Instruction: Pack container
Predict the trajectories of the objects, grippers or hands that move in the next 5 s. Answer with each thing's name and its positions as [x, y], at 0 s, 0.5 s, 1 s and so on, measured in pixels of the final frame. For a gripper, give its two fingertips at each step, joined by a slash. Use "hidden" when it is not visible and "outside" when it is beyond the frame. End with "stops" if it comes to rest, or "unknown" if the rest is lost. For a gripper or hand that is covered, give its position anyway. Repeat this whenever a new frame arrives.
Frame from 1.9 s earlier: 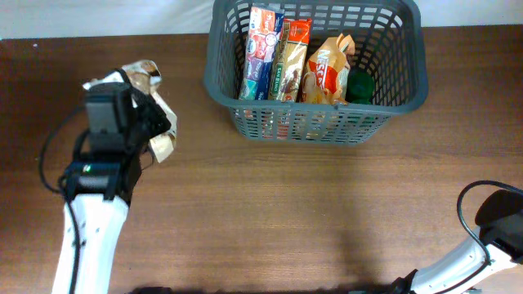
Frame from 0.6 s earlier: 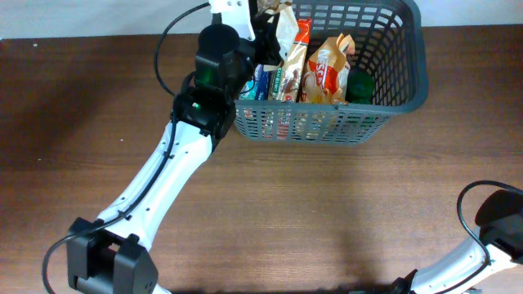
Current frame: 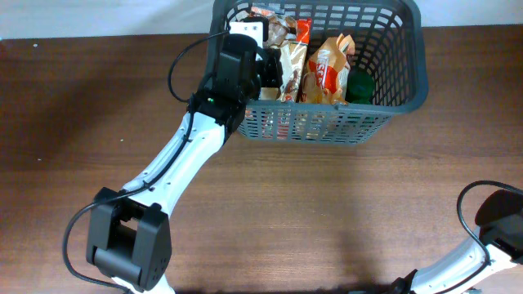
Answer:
beige and brown snack bag: [271, 54] [293, 80] stops
robot's left gripper: [274, 51]/[280, 51] [258, 40]/[289, 42] [188, 10]/[239, 14] [119, 138]/[179, 144] [108, 225]/[165, 226] [123, 270]/[170, 265] [128, 245]/[175, 243] [160, 179]/[206, 191] [163, 176]/[206, 192] [167, 185]/[208, 199] [161, 185]/[203, 195]

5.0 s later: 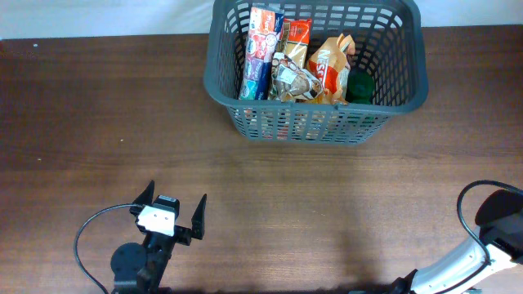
robot's left gripper: [161, 185]/[203, 195] [150, 186]/[193, 191] stops
robot's right gripper: outside outside outside outside outside outside outside [520, 43]/outside [465, 134]/[514, 154] [424, 147]/[465, 162] [398, 161]/[437, 171]

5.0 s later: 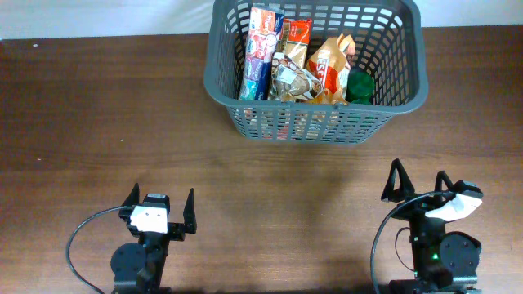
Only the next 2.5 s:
robot's right gripper: [398, 161]/[437, 171] [391, 168]/[428, 178] [385, 173]/[422, 182] [377, 175]/[418, 179] stops

